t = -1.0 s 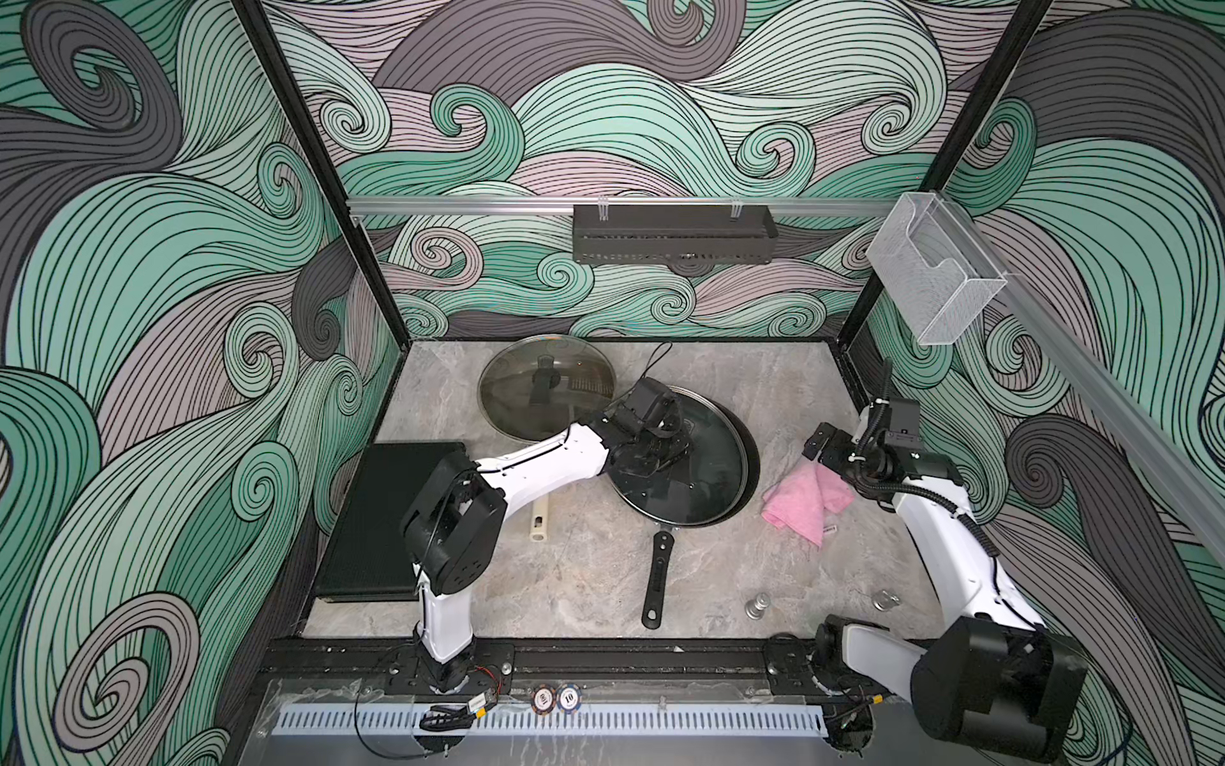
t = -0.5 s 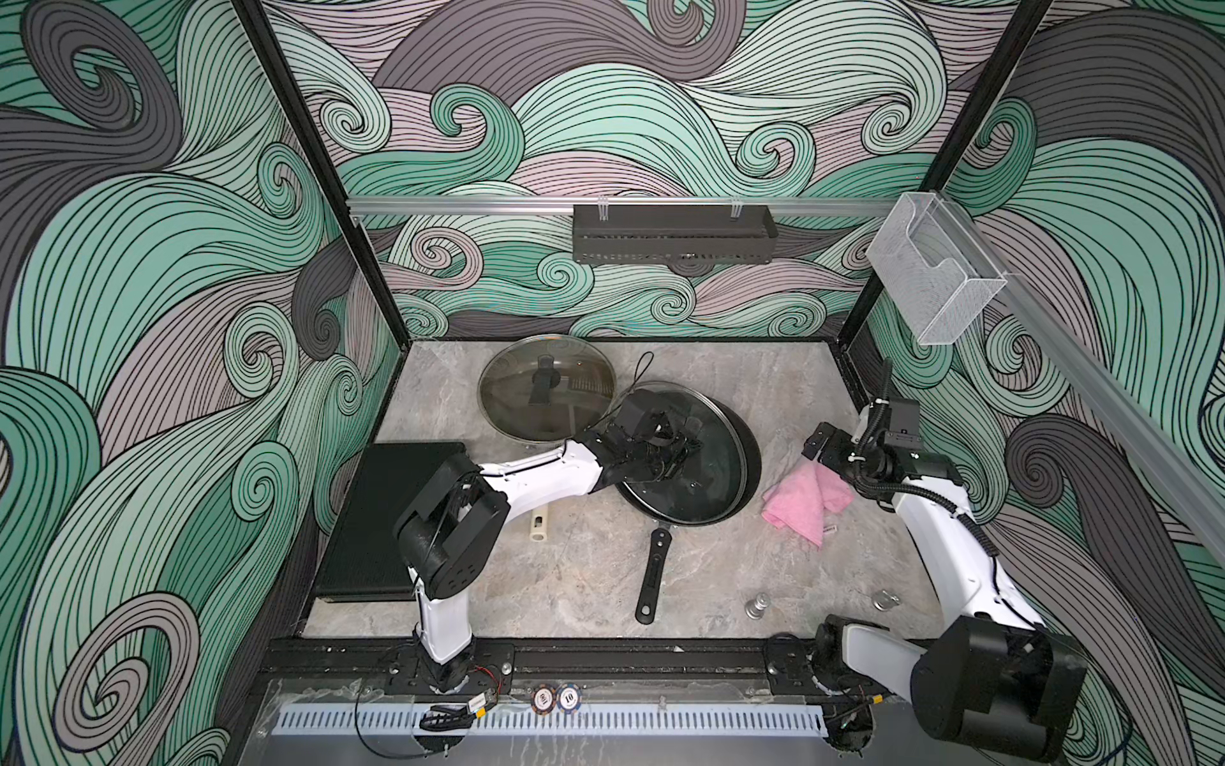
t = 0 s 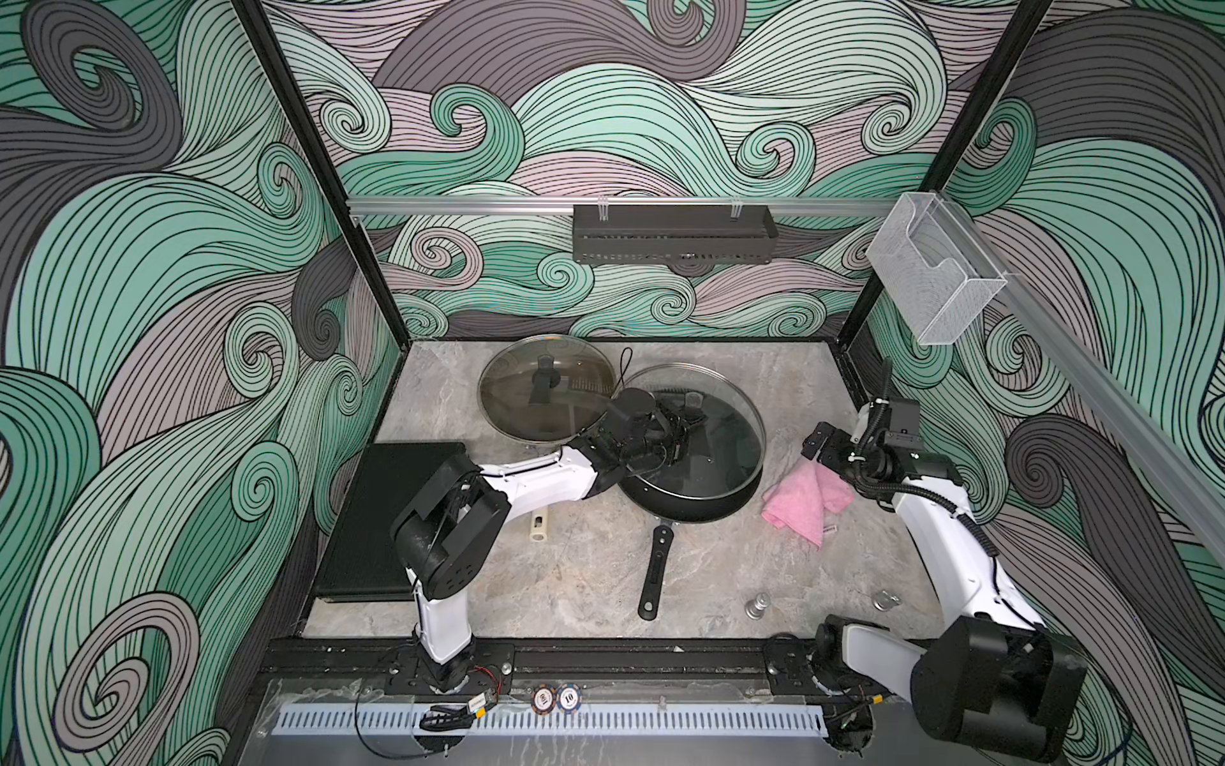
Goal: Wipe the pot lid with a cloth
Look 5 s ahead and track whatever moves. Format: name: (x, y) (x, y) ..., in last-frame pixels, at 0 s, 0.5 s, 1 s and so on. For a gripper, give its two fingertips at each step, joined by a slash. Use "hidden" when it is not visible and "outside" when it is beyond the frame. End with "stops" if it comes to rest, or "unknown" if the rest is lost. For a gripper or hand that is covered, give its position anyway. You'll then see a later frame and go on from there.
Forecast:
robot's left gripper: (706, 420)/(706, 418) (707, 417)/(708, 416) (705, 431)/(705, 429) (701, 444)/(701, 443) (702, 446)/(703, 434) (685, 454)/(699, 417) (653, 431)/(682, 398) (484, 352)/(533, 329) (393, 399)/(443, 379) (404, 431)/(451, 417) (422, 452)/(467, 439)
robot's right gripper: (807, 445)/(851, 471) (808, 444)/(851, 470) (806, 444)/(849, 470) (804, 445)/(847, 470) (804, 444)/(846, 470) (803, 443)/(845, 469) (805, 440)/(847, 466) (799, 402)/(845, 418) (778, 417)/(825, 421) (778, 434)/(825, 436) (773, 438)/(819, 439)

